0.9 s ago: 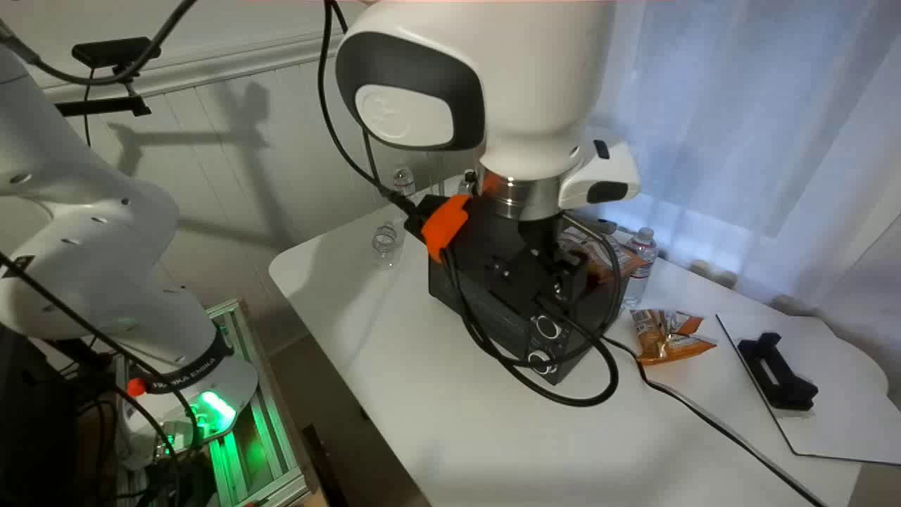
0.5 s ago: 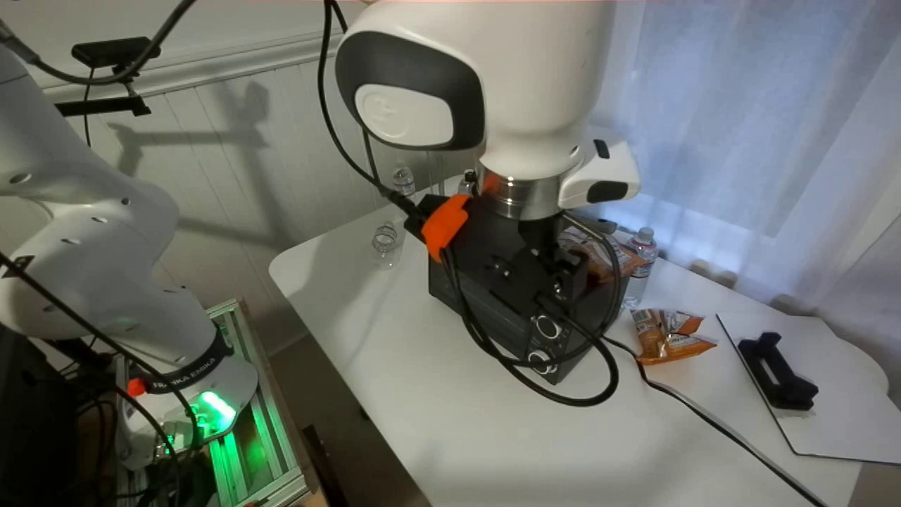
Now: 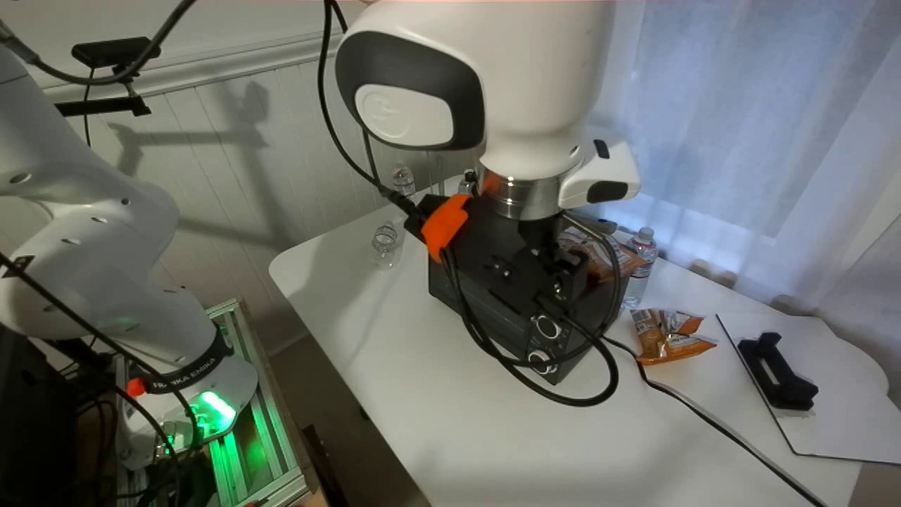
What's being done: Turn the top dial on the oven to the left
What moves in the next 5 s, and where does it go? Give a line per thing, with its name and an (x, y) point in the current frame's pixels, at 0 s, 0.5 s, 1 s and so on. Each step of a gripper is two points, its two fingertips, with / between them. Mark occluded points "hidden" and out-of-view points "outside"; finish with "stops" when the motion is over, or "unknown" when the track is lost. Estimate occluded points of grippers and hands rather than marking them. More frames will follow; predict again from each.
gripper: (548, 302)/(494, 264) (547, 302)/(494, 264) (547, 319)/(502, 277) (570, 338)/(528, 293) (580, 360)/(542, 313) (582, 371)/(547, 323) (587, 381)/(554, 332) (585, 379)/(554, 330) (578, 371)/(547, 323) (572, 370)/(543, 323) (566, 367)/(538, 321)

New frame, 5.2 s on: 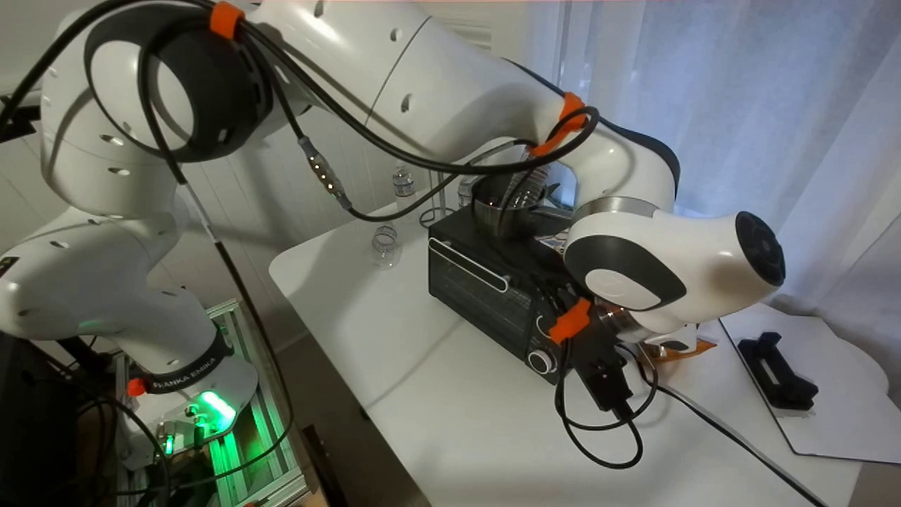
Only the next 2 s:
gripper: (568, 367)/(540, 321) (586, 364)/(555, 315) (593, 373)/(555, 320) (568, 364)/(527, 314) (524, 331)/(482, 291)

